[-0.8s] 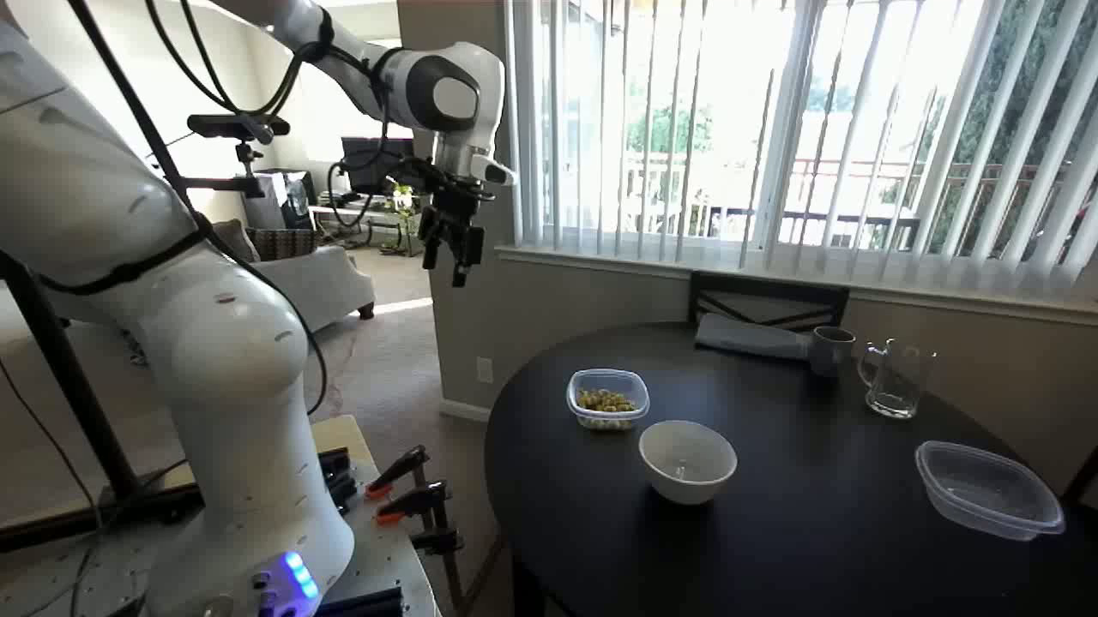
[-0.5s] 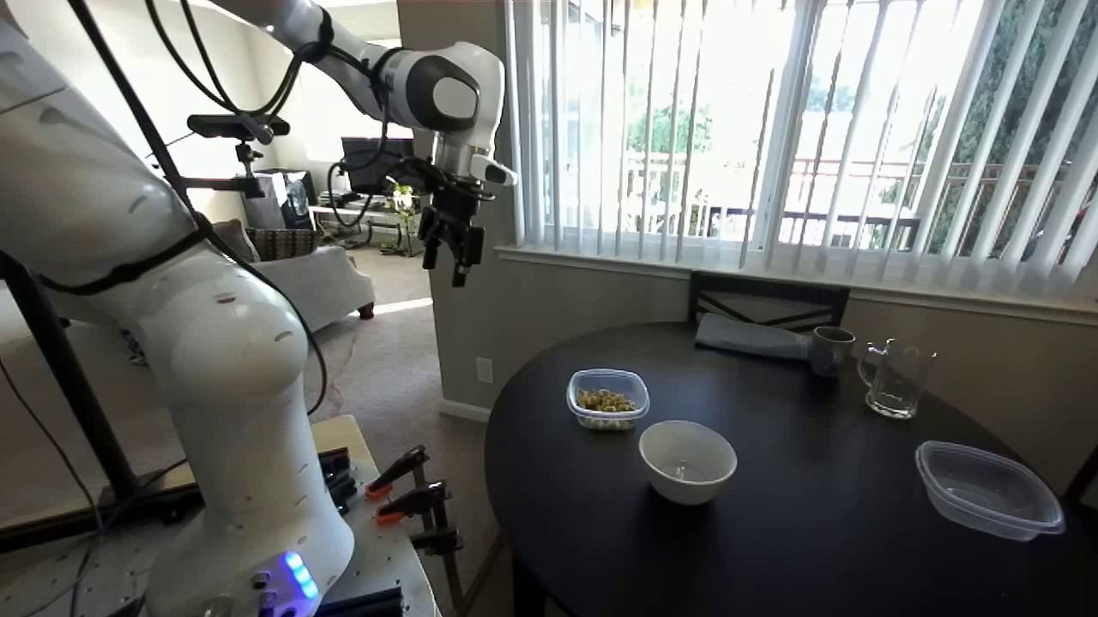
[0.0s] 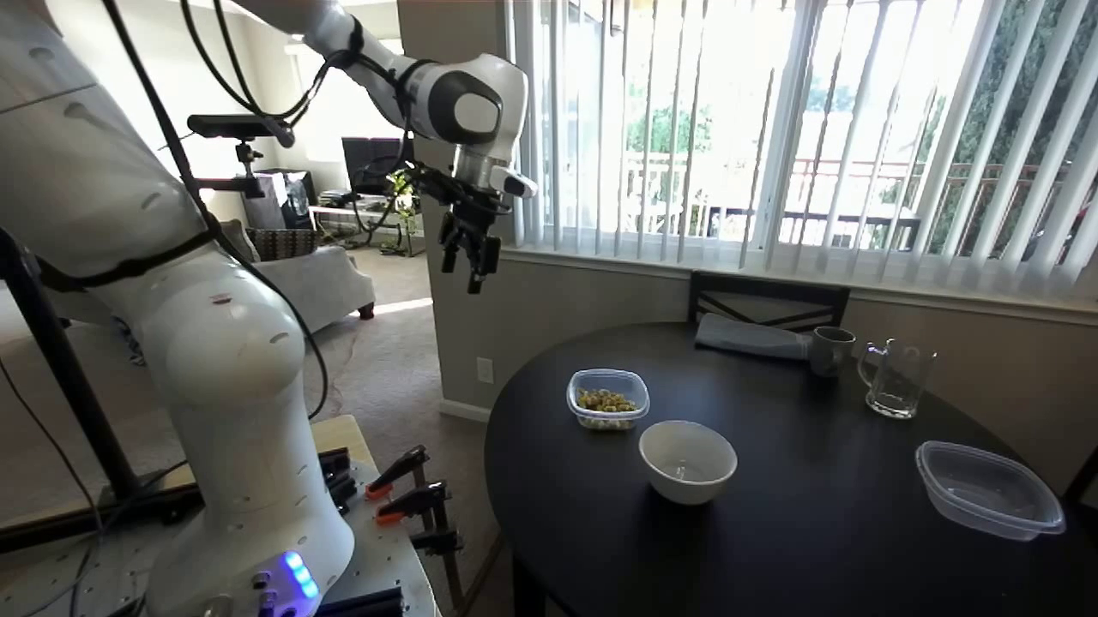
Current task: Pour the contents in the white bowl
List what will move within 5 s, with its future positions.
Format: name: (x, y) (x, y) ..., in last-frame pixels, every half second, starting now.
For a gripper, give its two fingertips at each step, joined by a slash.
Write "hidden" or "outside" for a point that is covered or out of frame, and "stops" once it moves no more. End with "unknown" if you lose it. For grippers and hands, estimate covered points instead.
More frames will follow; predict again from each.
clear square plastic container: (607, 399) (607, 399) (607, 399) (607, 399) (607, 399) (608, 399) (609, 397) (604, 394) (590, 385) (580, 360) (591, 332)
pile of gold-wrapped candies: (606, 406) (606, 406) (606, 406) (606, 406) (606, 406) (606, 406) (606, 404) (601, 404) (590, 395) (581, 368) (592, 343)
gold-wrapped candy: (600, 403) (600, 403) (600, 403) (600, 403) (600, 403) (600, 402) (600, 400) (596, 401) (584, 394) (574, 368) (581, 343)
gold-wrapped candy: (592, 401) (592, 401) (592, 401) (592, 401) (592, 401) (592, 400) (593, 399) (589, 400) (577, 394) (569, 368) (577, 343)
gripper: (473, 293)/(450, 275) (521, 336)/(508, 310) (556, 364)/(541, 342) (593, 391)/(581, 367) (605, 419)/(598, 394) (610, 431)/(608, 406) (611, 427)/(610, 415) (611, 413)/(611, 410) (590, 390)/(589, 388) (574, 357)/(575, 355) (581, 327)/(582, 325)

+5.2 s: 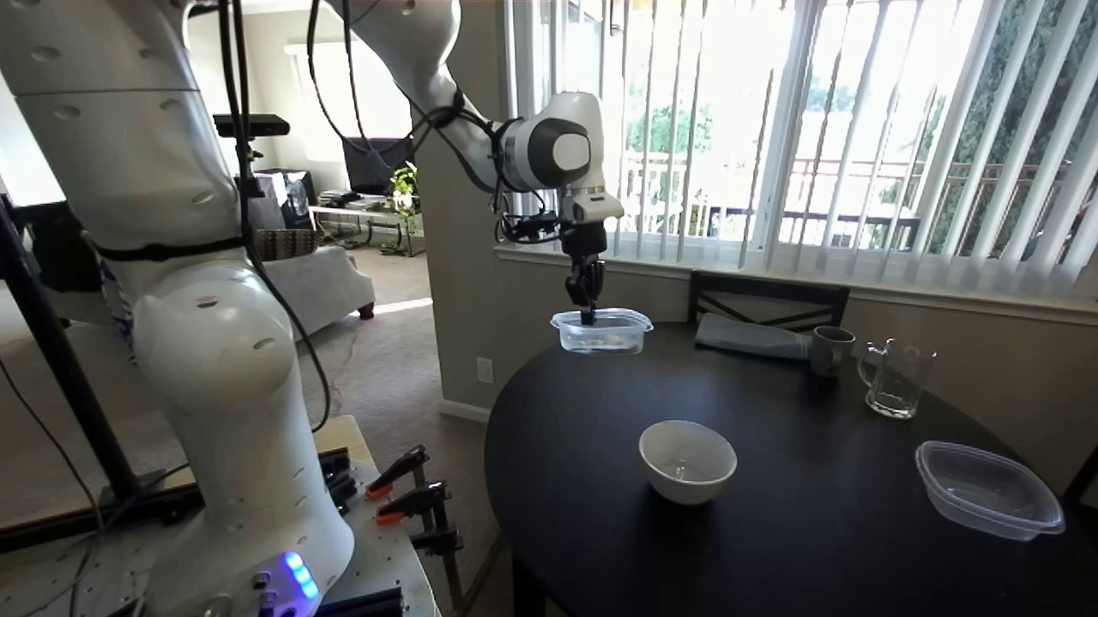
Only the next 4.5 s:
clear square plastic container: (602, 331) (633, 350) (650, 371) (650, 370) (661, 402) (661, 406) (662, 398) (673, 345) (681, 337) (683, 355)
pile of gold-wrapped candies: (602, 344) (633, 369) (648, 399) (650, 406) (664, 450) (665, 457) (665, 456) (676, 446) (682, 458) (684, 464)
gold-wrapped candy: (587, 344) (611, 365) (620, 392) (620, 399) (607, 449) stops
gold-wrapped candy: (585, 344) (609, 364) (618, 391) (621, 399) (626, 434) (624, 440) (624, 440) (631, 434) (612, 427) (612, 427)
gripper: (589, 324)/(590, 323) (613, 335)/(616, 334) (627, 349)/(630, 350) (625, 337)/(628, 339) (638, 360)/(641, 363) (640, 377)/(643, 380) (639, 356)/(642, 360) (645, 292)/(648, 296) (651, 295)/(655, 298) (654, 312)/(657, 315)

